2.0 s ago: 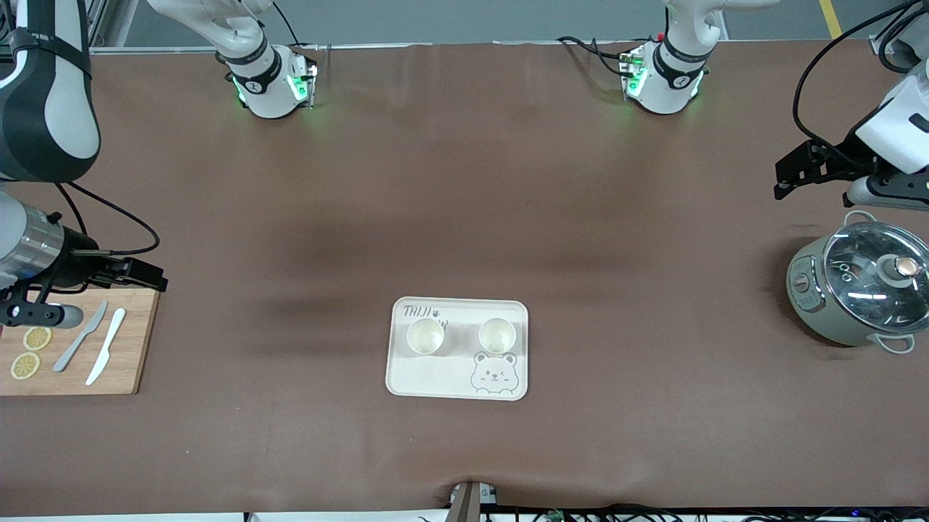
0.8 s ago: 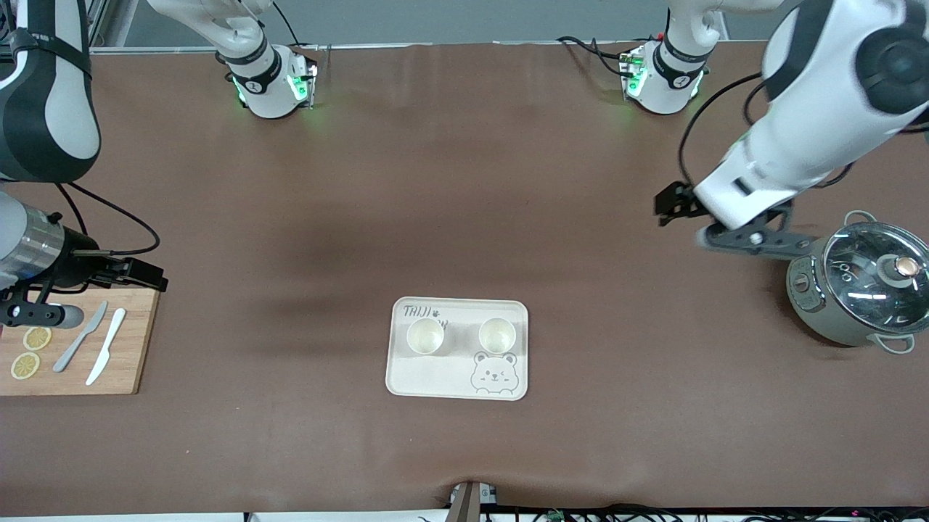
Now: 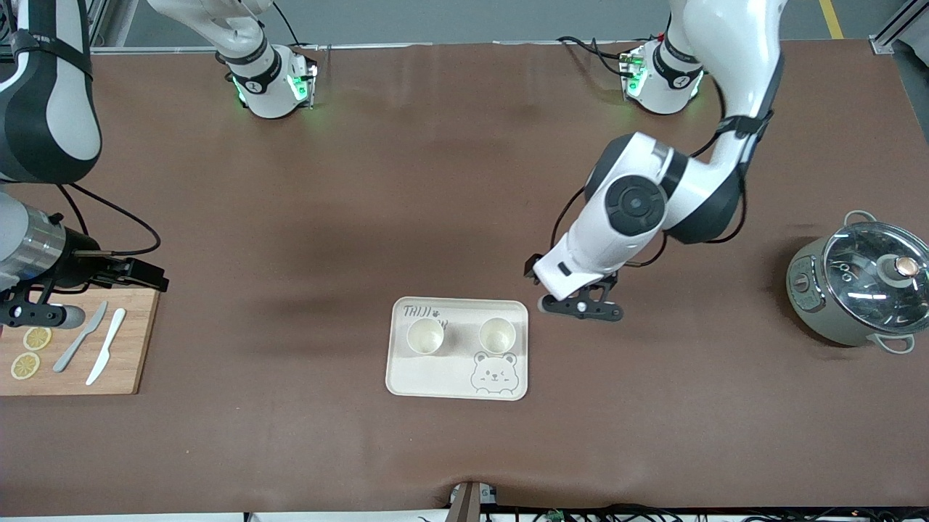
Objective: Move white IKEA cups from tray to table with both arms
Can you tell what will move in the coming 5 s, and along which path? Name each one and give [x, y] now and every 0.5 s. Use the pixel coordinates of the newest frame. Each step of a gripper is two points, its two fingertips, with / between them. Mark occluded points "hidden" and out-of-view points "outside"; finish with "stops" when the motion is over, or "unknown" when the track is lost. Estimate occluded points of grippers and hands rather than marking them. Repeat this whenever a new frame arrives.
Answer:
white cup: [496, 335] [496, 335] [496, 335] [496, 335] [496, 335] [496, 335] [496, 335] [503, 336] [541, 324] [614, 294] [654, 273]
robot's left gripper: [535, 281]/[580, 288] [511, 306]/[554, 312] [508, 339]/[551, 344] [505, 342]/[546, 348] [492, 336]/[532, 342] [495, 342]/[521, 343] [507, 343]/[508, 343] [513, 344]/[515, 344] [554, 328]/[556, 328] [634, 299]/[636, 299] [669, 280]/[671, 280]
robot's right gripper: [115, 283]/[165, 286] [115, 284]/[165, 287] [115, 285]/[165, 287] [116, 288]/[166, 291] [138, 301]/[188, 303] [178, 308]/[226, 313] [220, 313]/[266, 323] [277, 318]/[320, 332] [322, 322]/[362, 336] [352, 324]/[391, 340] [365, 322]/[402, 337]

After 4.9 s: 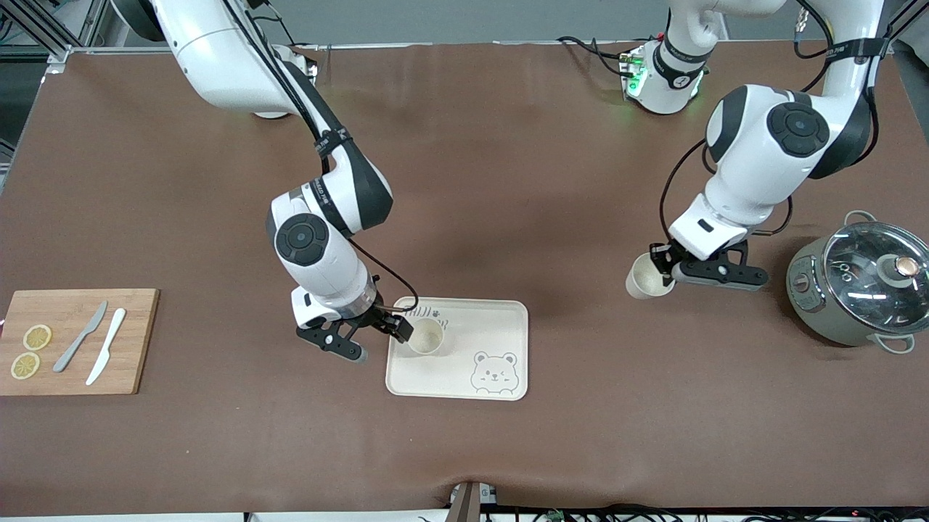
white cup: [649, 276] [666, 265] [678, 259] [680, 255] [681, 251] [675, 254] [675, 259] stops
white cup: [425, 335] [425, 335] [425, 335] [425, 335] [425, 335] [425, 335] [425, 335] [423, 335] [422, 335] [410, 337] [342, 343]
robot's left gripper: [666, 283]/[667, 283] [681, 273]/[683, 273] [695, 266]/[697, 266] [698, 260]/[699, 260] [695, 257]/[696, 257] [690, 261]/[691, 261] [689, 266]/[691, 267] [688, 268]/[690, 269] [686, 271]/[688, 272] [681, 270]/[692, 274] [674, 264]/[711, 275]
robot's right gripper: [364, 322]/[402, 338] [370, 320]/[408, 335] [383, 319]/[420, 332] [387, 321]/[424, 334] [394, 323]/[430, 335] [396, 325]/[432, 337] [404, 329]/[426, 337] [412, 335]/[414, 336] [412, 336]/[414, 336] [402, 334]/[404, 335] [332, 341]/[334, 342]

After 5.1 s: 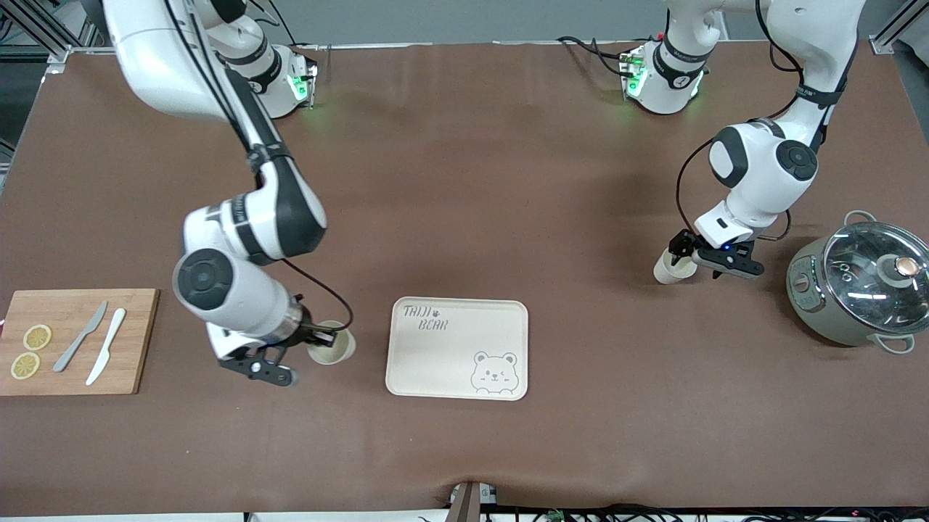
white cup: [331, 344] [271, 333] [225, 329] [225, 331] [216, 334] [219, 337] [226, 339] [240, 330] [248, 325] [252, 323] [255, 323]
robot's left gripper: [674, 264]/[712, 275] [678, 272]/[717, 284] [682, 270]/[722, 283] [707, 262]/[750, 272] [731, 264]/[778, 268] [738, 259]/[787, 259] [763, 240]/[816, 238] [792, 229]/[845, 225] [807, 216]/[860, 213] [800, 226]/[855, 223] [782, 228]/[838, 229]
robot's right gripper: [321, 340]/[323, 341] [254, 330]/[256, 330] [212, 333]/[214, 333] [212, 337]/[213, 337] [201, 341]/[202, 340] [206, 344]/[207, 344] [213, 346]/[215, 346] [224, 338]/[226, 337] [236, 332]/[237, 331] [238, 327]/[240, 326] [240, 329]/[244, 328]

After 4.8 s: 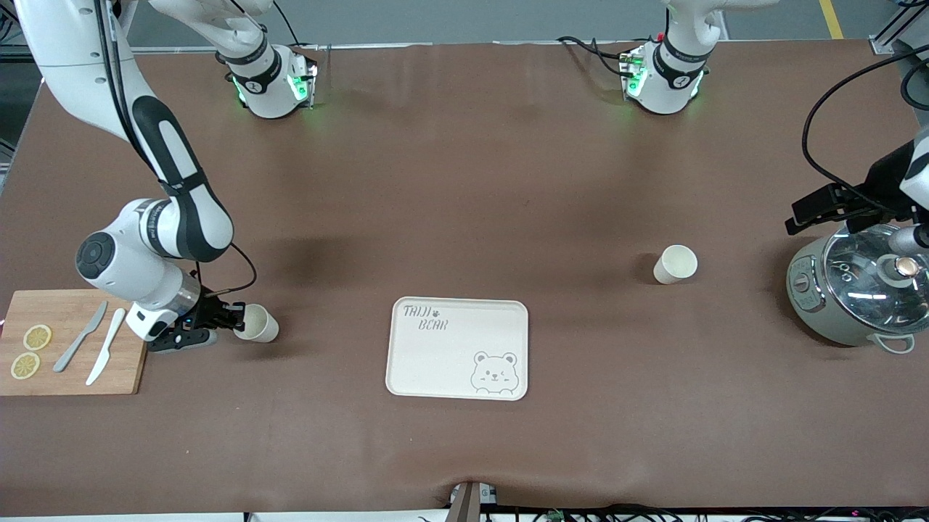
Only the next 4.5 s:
robot's left gripper: [789, 230]/[845, 228] [776, 227]/[833, 228] [779, 206]/[839, 210] [789, 210]/[853, 211] [779, 212]/[845, 213] [777, 204]/[843, 210] [776, 202]/[841, 208] [775, 196]/[838, 203] stops
robot's right gripper: [239, 328]/[242, 327] [238, 331]/[247, 329] [221, 335]/[256, 326] [204, 333]/[241, 322] [130, 306]/[178, 294] [46, 259]/[102, 251] outside/[49, 247] [45, 275]/[101, 274] [66, 277]/[119, 276] [72, 259]/[124, 257]

